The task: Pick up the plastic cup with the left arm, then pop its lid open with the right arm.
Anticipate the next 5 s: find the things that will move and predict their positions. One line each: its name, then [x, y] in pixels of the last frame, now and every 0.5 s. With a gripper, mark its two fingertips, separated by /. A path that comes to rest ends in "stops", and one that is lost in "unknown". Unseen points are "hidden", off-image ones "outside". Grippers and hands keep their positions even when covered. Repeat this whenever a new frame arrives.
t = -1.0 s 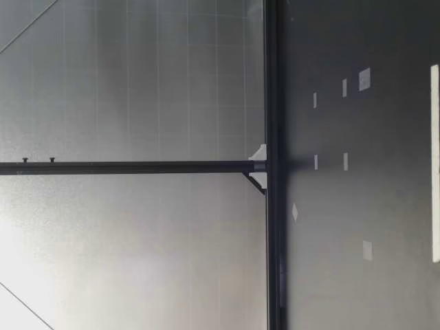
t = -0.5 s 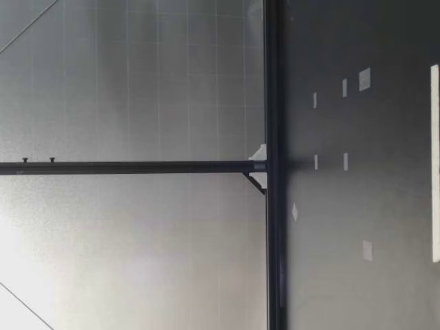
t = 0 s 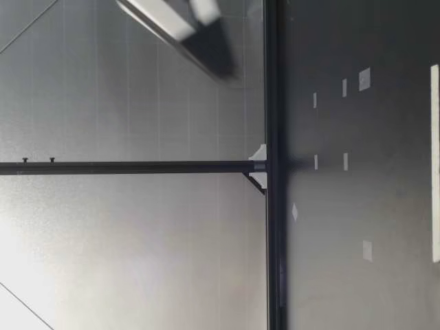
translucent plastic cup with lid: hidden hidden hidden hidden hidden hidden hidden [349, 253] [207, 264] [176, 270] [180, 275]
left gripper: outside outside outside outside outside outside outside [385, 275]/[351, 253] [236, 266]/[219, 256] [202, 263]/[190, 255] [206, 262]/[195, 253]
right gripper: [230, 76]/[225, 78] [359, 179]/[348, 184] outside outside outside outside outside [367, 129]/[356, 128] [253, 179]/[188, 174] [137, 183]/[81, 161] [29, 173]/[0, 131]

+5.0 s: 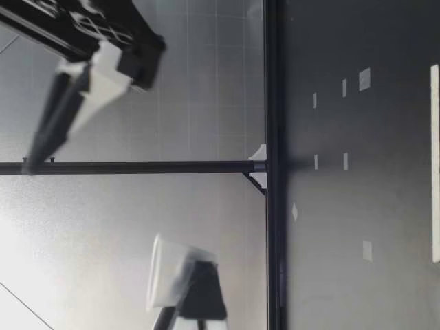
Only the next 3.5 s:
translucent plastic cup with lid: [180, 275] [183, 274] [196, 274] [199, 274] [199, 274] [195, 278] [186, 283] [183, 285]
left gripper: [206, 262]/[195, 253] [206, 263]/[205, 255] [221, 264]/[217, 256] [224, 265]/[219, 256] [224, 265]/[219, 256] [223, 268]/[215, 257] [218, 273]/[205, 258] [214, 275]/[201, 258]
right gripper: [29, 173]/[0, 131] [105, 141]/[107, 145] [125, 135]/[127, 146] [126, 135]/[128, 146] [129, 138]/[130, 145] [133, 138]/[134, 145] stops

